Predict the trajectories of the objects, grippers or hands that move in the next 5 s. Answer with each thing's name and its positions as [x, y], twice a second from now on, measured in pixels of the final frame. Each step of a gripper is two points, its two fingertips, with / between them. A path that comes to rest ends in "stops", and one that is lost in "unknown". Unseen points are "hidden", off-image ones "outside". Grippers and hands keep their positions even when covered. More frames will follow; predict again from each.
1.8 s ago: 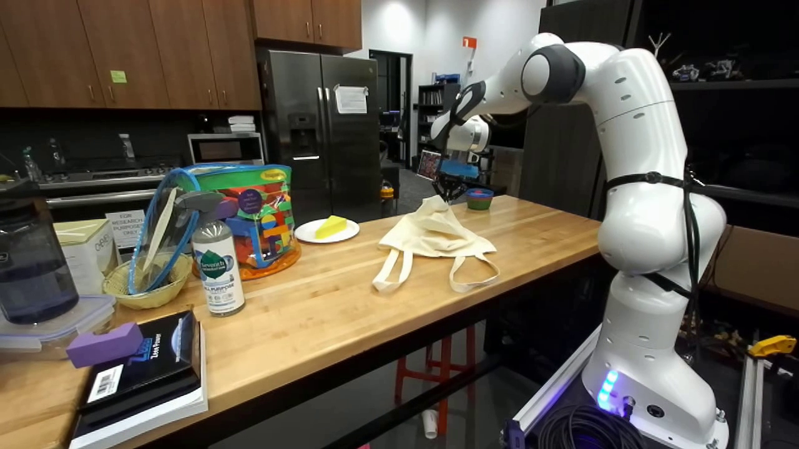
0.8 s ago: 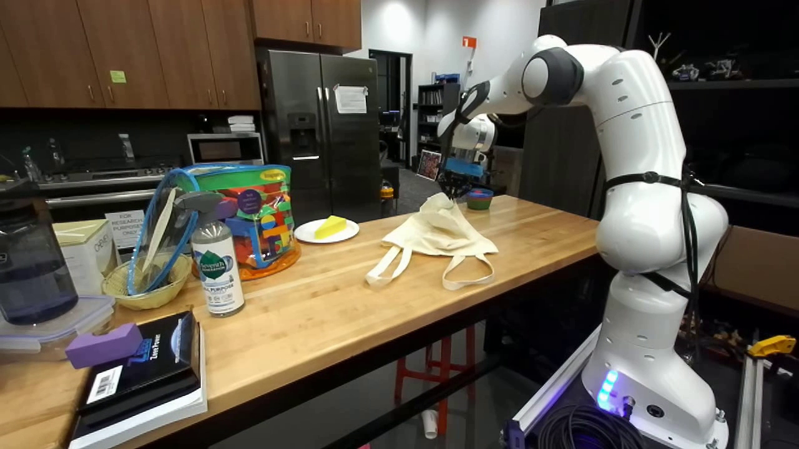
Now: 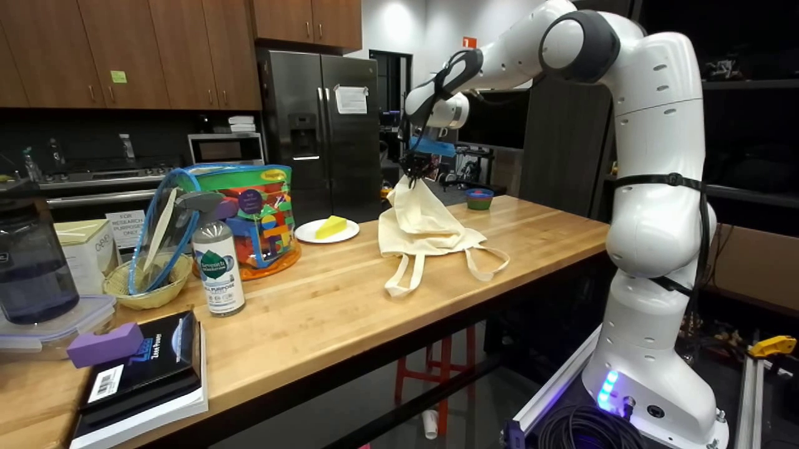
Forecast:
cream canvas tote bag: [427, 229] [410, 235] [395, 245] [389, 260] [390, 268] [393, 270] [413, 261] [432, 253] [444, 248] [453, 243] [457, 241]
gripper: [412, 187]/[412, 187] [389, 196]/[388, 196] [373, 206]/[373, 206] [362, 226]/[361, 226] [363, 250]/[362, 251] [380, 253]/[379, 253] [399, 241]/[398, 241] [416, 233]/[416, 234] [429, 230]/[428, 230] [440, 228]/[439, 228] [442, 228]/[442, 228]

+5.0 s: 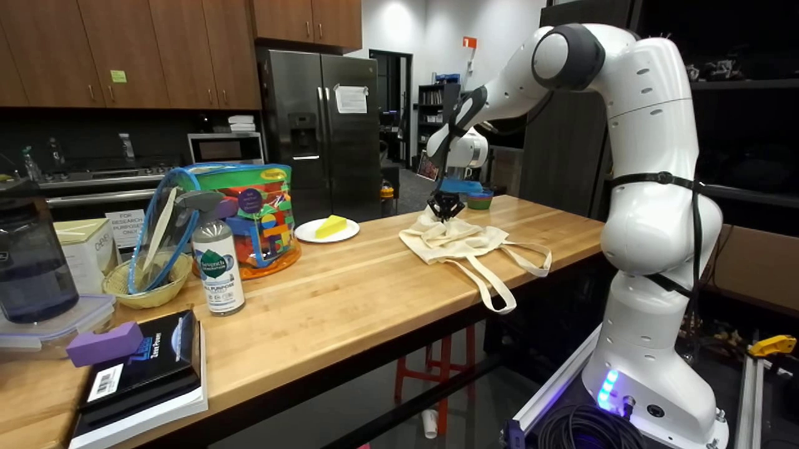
cream canvas tote bag: [457, 241] [459, 240] [459, 239] [459, 239] [458, 239] [468, 237] [484, 236] [486, 236] [479, 236] [468, 238] [461, 239]
gripper: [442, 228]/[442, 228] [447, 229]/[446, 229] [450, 229]/[443, 229] [450, 230]/[442, 229] [446, 224]/[438, 224] [460, 216]/[460, 216] [479, 220]/[478, 220] [483, 223]/[482, 223] [468, 219]/[468, 218] [453, 223]/[453, 223] [448, 225]/[447, 225]

